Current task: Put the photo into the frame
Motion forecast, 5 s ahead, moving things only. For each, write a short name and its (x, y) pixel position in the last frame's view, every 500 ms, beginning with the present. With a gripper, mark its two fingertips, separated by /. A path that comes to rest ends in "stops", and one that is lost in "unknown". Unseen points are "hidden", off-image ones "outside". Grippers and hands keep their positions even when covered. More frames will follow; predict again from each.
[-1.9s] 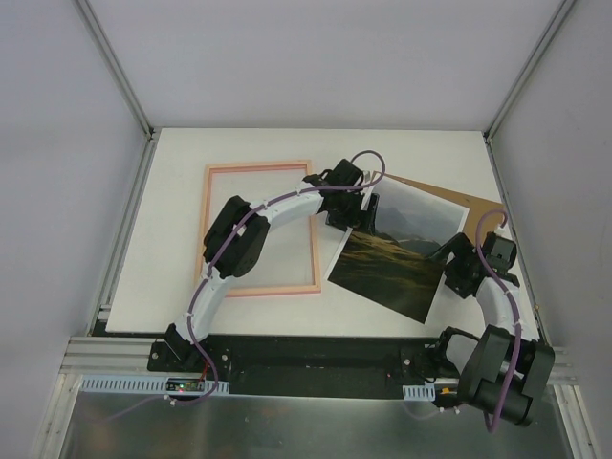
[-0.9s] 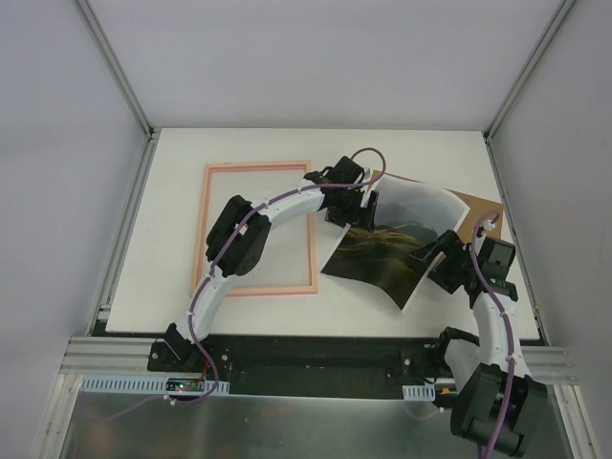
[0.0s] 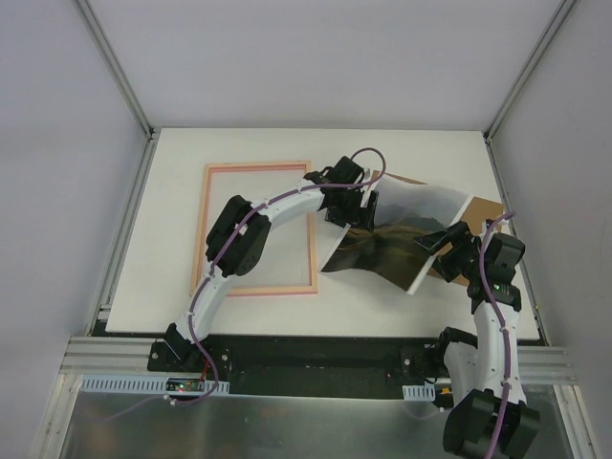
landscape photo: (397, 231) (399, 233) (402, 238) (390, 210) (357, 199) (321, 220) (299, 226) (275, 230) stops
robot's left gripper: (347, 227)/(373, 232) (347, 227)/(373, 232) (339, 228)/(366, 233) (322, 208)/(354, 212) (238, 226)/(267, 211) (208, 241)/(231, 218) (188, 239)/(210, 214) (171, 241)/(190, 213) (169, 248)/(188, 220) (167, 246)/(185, 219) (180, 247)/(197, 223)
robot's right gripper: (414, 238)/(425, 256) (418, 242)/(425, 254) (428, 256)/(428, 257) (411, 215)/(411, 215) (343, 200)/(343, 200) (298, 208)/(299, 208) (259, 211)/(259, 211) (232, 217)/(233, 217) (225, 226)/(228, 225) (214, 241)/(231, 230) (311, 209)/(337, 207)

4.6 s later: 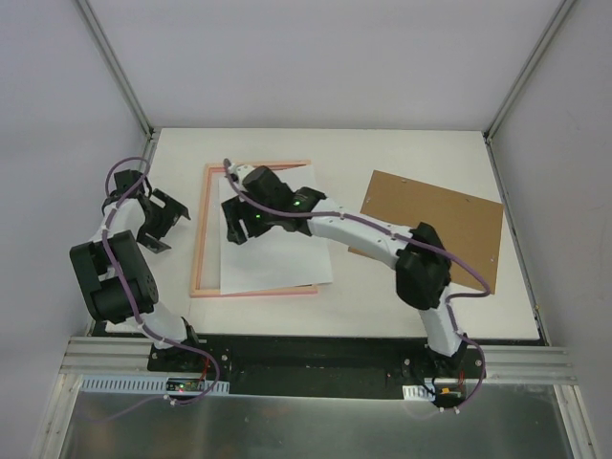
landscape photo: (273, 229) (273, 229) (273, 229) (268, 229) (262, 229) (257, 229) (255, 229) (254, 227) (254, 226) (257, 226) (260, 227)
robot's left gripper: (170, 245)/(188, 218) (180, 245)/(195, 222) (176, 242)/(185, 229) (183, 241)/(185, 239) (188, 240)/(189, 238) (192, 239)/(193, 238) (193, 239)/(194, 238) (194, 238)/(195, 237) (194, 238)/(195, 237) (200, 240)/(201, 238) (200, 240)/(202, 238)
robot's right gripper: (231, 236)/(250, 225) (318, 220)/(345, 219) (310, 226)/(333, 226) (302, 228)/(319, 230) (307, 228)/(312, 230) (305, 228)/(307, 230) (300, 230)/(302, 231) (297, 225)/(297, 225) (296, 226)/(296, 226) (306, 231)/(306, 231) (309, 232)/(313, 232)

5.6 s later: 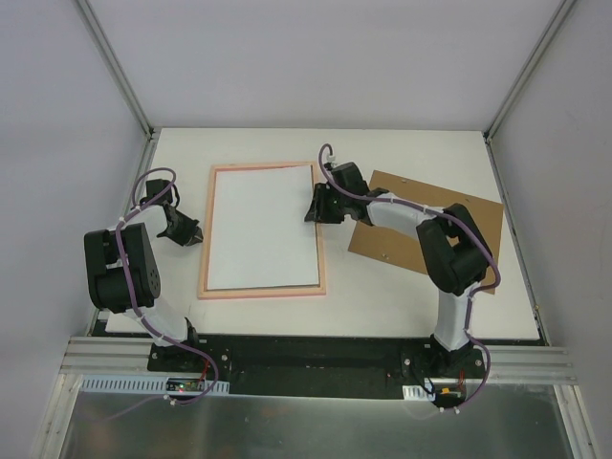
robot's left gripper: (201, 240)/(202, 238) (198, 240)/(201, 236) (259, 227)/(277, 220) (342, 251)/(360, 250) (379, 240)/(395, 236) (385, 253)/(395, 253) (349, 248)/(357, 247) (342, 237)/(353, 237) (385, 242)/(394, 245) (389, 252)/(392, 255) (383, 259)/(385, 261)
robot's right gripper: (306, 219)/(316, 220) (326, 228)/(342, 228) (376, 254)/(394, 256) (416, 247)/(432, 254) (440, 234)/(455, 242) (444, 240)/(456, 248) (440, 239)/(450, 246) (436, 240)/(446, 247) (448, 225)/(459, 232) stops

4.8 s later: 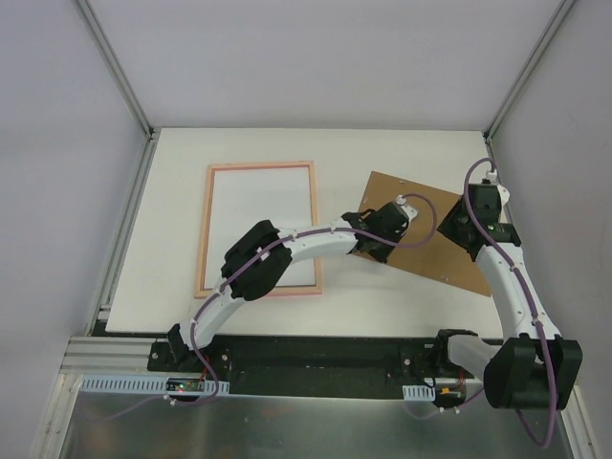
landscape photo: (260, 228) (260, 228) (252, 227) (241, 225) stops
pink wooden picture frame: (259, 229) (259, 229) (252, 228) (240, 226) stops
brown backing board: (427, 231) (416, 234) (398, 238) (378, 243) stops
robot's left gripper: (384, 257)/(386, 260) (369, 259)/(370, 260) (322, 231)/(323, 232) (308, 227)/(313, 229) (286, 222)/(302, 224) (259, 240)/(274, 237) (255, 241)/(271, 237) (253, 241)/(268, 236) (260, 247)/(274, 241) stops
robot's right gripper: (445, 228)/(456, 235) (442, 229)/(453, 236) (431, 229)/(442, 235) (386, 245)/(400, 248) (347, 269)/(359, 265) (340, 279)/(350, 274) (339, 279)/(346, 276) (337, 280)/(342, 277) stops

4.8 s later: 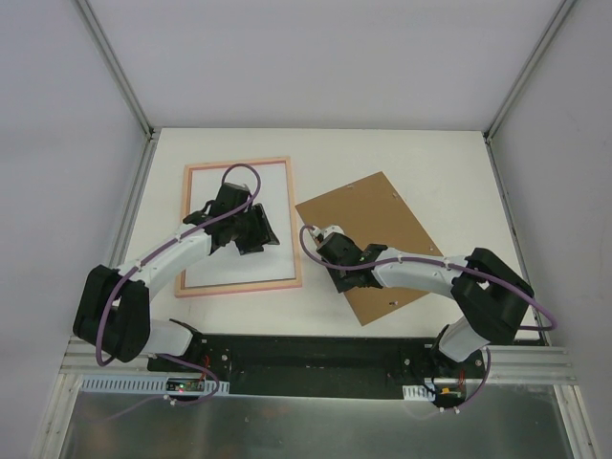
robot's left gripper: (264, 247)/(278, 241) (266, 251)/(281, 243) (283, 258)/(299, 251) (287, 260)/(303, 253) (296, 263)/(311, 255) (297, 261)/(312, 254) (298, 263)/(315, 254) (310, 270)/(327, 260) (303, 267)/(319, 257) (290, 261)/(305, 250) (290, 262)/(306, 252)

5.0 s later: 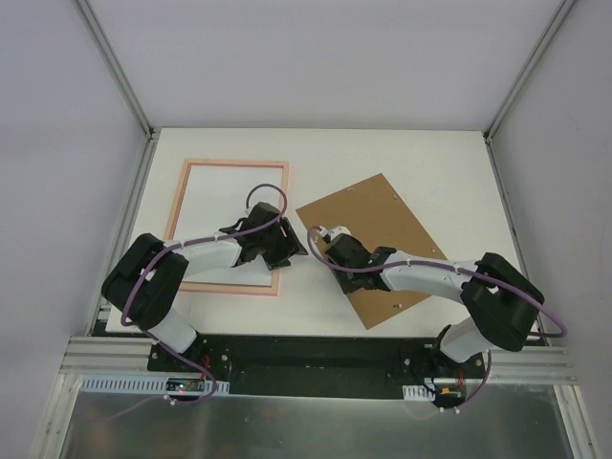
brown backing board: (377, 248) (377, 248) (378, 248) (378, 246) (378, 245) (379, 238) (362, 240) (338, 248) (334, 248) (331, 244) (318, 233)
robot's left gripper: (290, 262)/(306, 252) (298, 268)/(314, 259) (309, 269)/(324, 259) (317, 267)/(332, 257) (336, 257)/(343, 250) (344, 239)/(345, 238) (312, 230)/(313, 229) (295, 238)/(296, 237) (293, 240)/(299, 236) (300, 232)/(302, 230) (294, 215)/(295, 214)
robot's right gripper: (343, 285)/(348, 282) (345, 283)/(345, 283) (349, 286)/(349, 286) (350, 285)/(350, 285) (346, 272)/(346, 272) (362, 253)/(380, 249) (385, 229)/(410, 234) (367, 240)/(390, 248) (358, 227)/(379, 236) (357, 226)/(376, 236) (362, 229)/(382, 238)

